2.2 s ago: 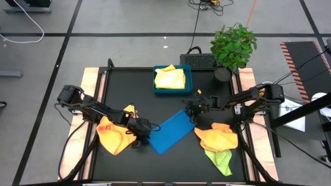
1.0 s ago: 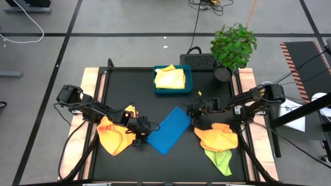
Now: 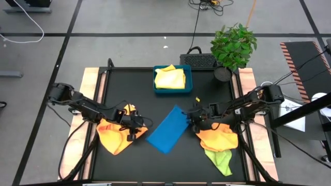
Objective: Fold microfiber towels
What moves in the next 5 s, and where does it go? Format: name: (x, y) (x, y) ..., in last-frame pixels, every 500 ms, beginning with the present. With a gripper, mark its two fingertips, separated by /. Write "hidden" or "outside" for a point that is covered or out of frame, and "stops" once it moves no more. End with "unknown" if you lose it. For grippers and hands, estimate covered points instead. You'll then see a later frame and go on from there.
blue microfiber towel: (169, 129) (172, 120) (172, 120) (172, 120) (172, 120) (173, 120) (174, 120) (174, 119) (174, 121) stops
left gripper: (138, 134)/(142, 130) (142, 130)/(144, 124) (151, 136)/(152, 131) (154, 137)/(154, 132) (156, 137)/(155, 134) (158, 135)/(157, 133) (160, 132)/(160, 130) (162, 129)/(162, 128) (161, 131)/(161, 129) (160, 133)/(160, 131) (158, 134)/(159, 133)
right gripper: (186, 119)/(187, 122) (187, 107)/(187, 110) (186, 107)/(185, 111) (184, 107)/(184, 111) (182, 112)/(181, 117) (178, 119)/(178, 124) (173, 126)/(174, 133) (168, 134)/(170, 142) (169, 136)/(171, 142) (171, 138)/(173, 142) (173, 141)/(174, 143)

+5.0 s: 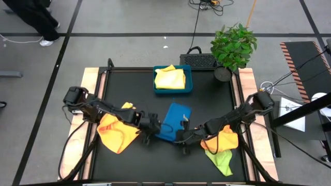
blue microfiber towel: (173, 123) (172, 128) (171, 132) (171, 130) (172, 130) stops
left gripper: (158, 134)/(159, 133) (160, 127)/(161, 126) (162, 120)/(162, 119) (163, 118)/(164, 115) (161, 124)/(163, 117) (161, 128)/(163, 122) (161, 133)/(162, 127) (161, 134)/(162, 129) (160, 134)/(161, 130) (160, 131)/(161, 128) (161, 128)/(162, 125)
right gripper: (173, 141)/(174, 143) (174, 137)/(174, 139) (175, 132)/(175, 135) (180, 127)/(180, 129) (179, 127)/(180, 129) (177, 125)/(178, 128) (175, 123)/(175, 126) stops

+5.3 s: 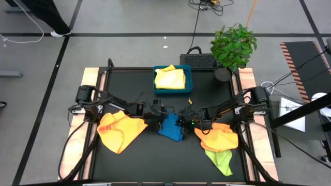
blue microfiber towel: (172, 127) (172, 126) (172, 126) (172, 126) (172, 127) (171, 131) (170, 135) stops
left gripper: (162, 126)/(162, 123) (161, 123)/(165, 117) (163, 122)/(165, 117) (163, 121)/(164, 117) (162, 120)/(163, 117) (161, 120)/(163, 117) (161, 119)/(163, 117) (162, 124)/(163, 120) (163, 127)/(164, 123) (165, 128)/(167, 126) (166, 127)/(167, 126)
right gripper: (176, 121)/(176, 125) (175, 120)/(175, 123) (177, 114)/(176, 119) (176, 115)/(179, 121) (174, 118)/(182, 125) (173, 121)/(182, 127) (173, 123)/(182, 129) stops

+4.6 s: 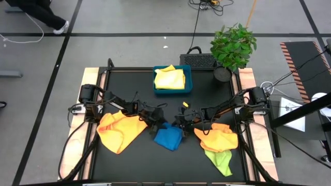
blue microfiber towel: (169, 136) (169, 137) (169, 136) (169, 133) (169, 129) (170, 120) (170, 98) (169, 91) (168, 88) stops
left gripper: (165, 129)/(167, 127) (167, 127)/(168, 126) (167, 127)/(168, 126) (167, 124)/(168, 123) (166, 121)/(167, 120) (166, 115)/(167, 114) (159, 97)/(160, 96) (158, 90)/(159, 88) (159, 85)/(160, 84) (160, 82)/(161, 80) (161, 83)/(161, 81)
right gripper: (172, 124)/(181, 129) (172, 125)/(181, 129) (173, 127)/(176, 129) (174, 127)/(176, 128) (175, 126)/(176, 128) (177, 118)/(178, 119) (178, 95)/(179, 97) (177, 87)/(177, 89) (174, 84)/(175, 85) stops

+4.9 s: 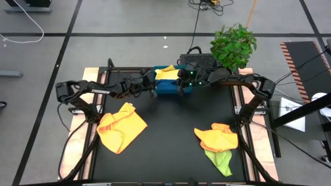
blue microfiber towel: (167, 87) (167, 85) (171, 79) stops
left gripper: (161, 83)/(161, 81) (159, 82)/(160, 80) (157, 83)/(158, 76) (156, 83)/(157, 77) (147, 93)/(149, 88) (142, 106)/(145, 103) (143, 104)/(146, 101) (140, 110)/(143, 107) (131, 115)/(135, 111) (120, 125)/(127, 121) (113, 126)/(121, 121)
right gripper: (172, 82)/(173, 84) (172, 81)/(173, 84) (177, 76)/(177, 84) (176, 76)/(177, 84) (183, 87)/(183, 94) (186, 103)/(184, 109) (184, 101)/(183, 107) (182, 106)/(182, 113) (179, 116)/(179, 122) (176, 122)/(177, 128) (176, 122)/(177, 129)

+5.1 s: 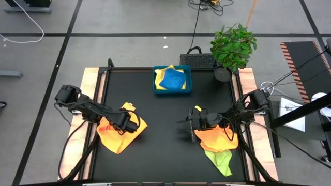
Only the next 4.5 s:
orange microfiber towel: (121, 129) (121, 129) (121, 129) (121, 129) (121, 129) (123, 129) (129, 128) (135, 128) (142, 128) (143, 131)
left gripper: (112, 125)/(119, 120) (111, 127)/(117, 121) (111, 125)/(116, 121) (112, 123)/(114, 121) (112, 122)/(114, 121) (119, 128)/(121, 127) (120, 135)/(122, 134) (121, 142)/(123, 141) (122, 149)/(124, 148) (124, 154)/(125, 153)
right gripper: (176, 122)/(177, 129) (176, 122)/(177, 129) (176, 122)/(177, 129) (176, 122)/(177, 129) (176, 122)/(177, 129) (168, 125)/(169, 131) (163, 124)/(165, 130) (158, 124)/(161, 129) (154, 124)/(158, 128) (155, 116)/(160, 122)

